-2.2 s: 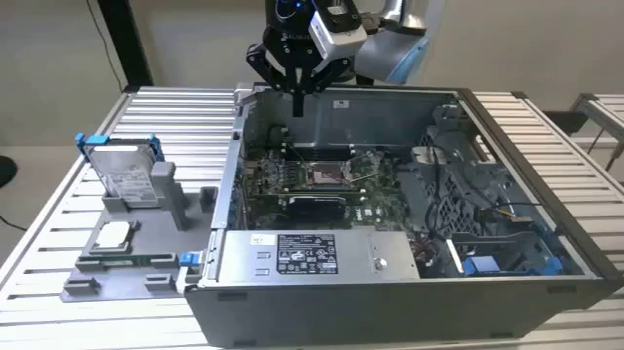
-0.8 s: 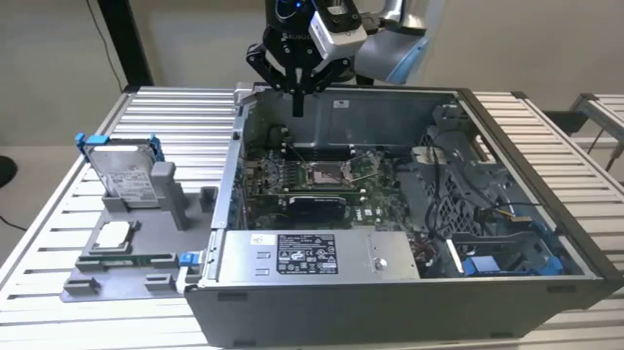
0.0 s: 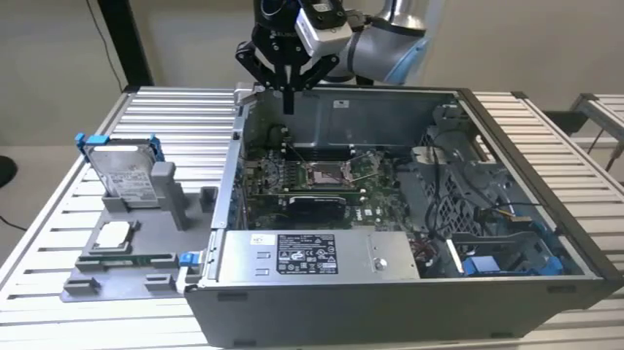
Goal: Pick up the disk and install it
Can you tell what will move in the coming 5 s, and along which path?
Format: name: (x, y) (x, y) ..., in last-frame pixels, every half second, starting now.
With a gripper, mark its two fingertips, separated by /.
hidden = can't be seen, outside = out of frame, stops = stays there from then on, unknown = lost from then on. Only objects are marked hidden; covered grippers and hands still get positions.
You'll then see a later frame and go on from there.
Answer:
gripper: (289, 109)/(289, 109) (279, 107)/(279, 107) (269, 105)/(269, 105) (260, 104)/(260, 104) (251, 103)/(251, 103) (240, 103)/(240, 103) (228, 103)/(228, 103) (215, 104)/(215, 104) (204, 105)/(204, 105) (194, 106)/(194, 106) (185, 106)/(185, 106)

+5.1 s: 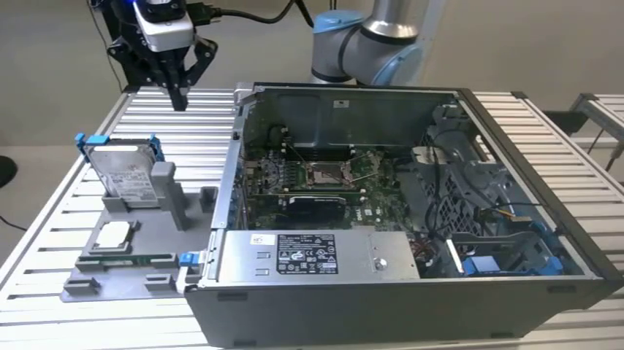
gripper: (183, 106)/(183, 106) (176, 106)/(176, 106) (166, 106)/(166, 106) (155, 106)/(155, 106) (146, 106)/(146, 106) (136, 107)/(136, 107) (127, 107)/(127, 107) (118, 107)/(118, 107) (109, 107)/(109, 107) (101, 106)/(101, 106) (94, 105)/(94, 105)

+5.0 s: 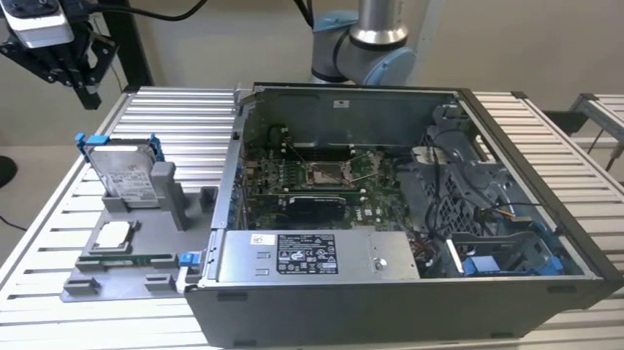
gripper: (94, 105)/(94, 105) (87, 105)/(87, 105) (80, 105)/(80, 105) stops

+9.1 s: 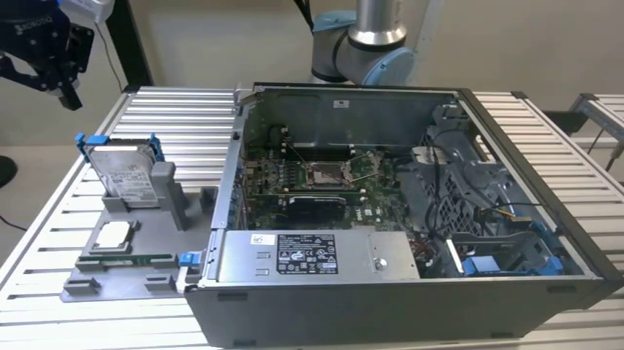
gripper: (73, 105)/(73, 105) (72, 105)/(72, 105) (71, 106)/(71, 106) (71, 106)/(71, 106) (71, 106)/(71, 106) (75, 106)/(75, 106) (78, 108)/(78, 108) (78, 108)/(78, 108) (82, 99)/(71, 112) (87, 83)/(59, 119) (87, 83)/(59, 119)

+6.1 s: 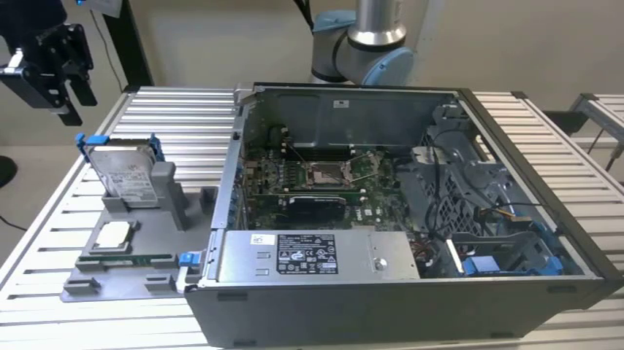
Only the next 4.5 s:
gripper: (90, 89)/(63, 125) (94, 94)/(68, 131) (97, 100)/(71, 136) (100, 105)/(75, 142) (102, 109)/(78, 146) (105, 113)/(82, 149) (106, 116)/(84, 153) (107, 119)/(84, 155) (108, 123)/(85, 159) (109, 127)/(87, 163)

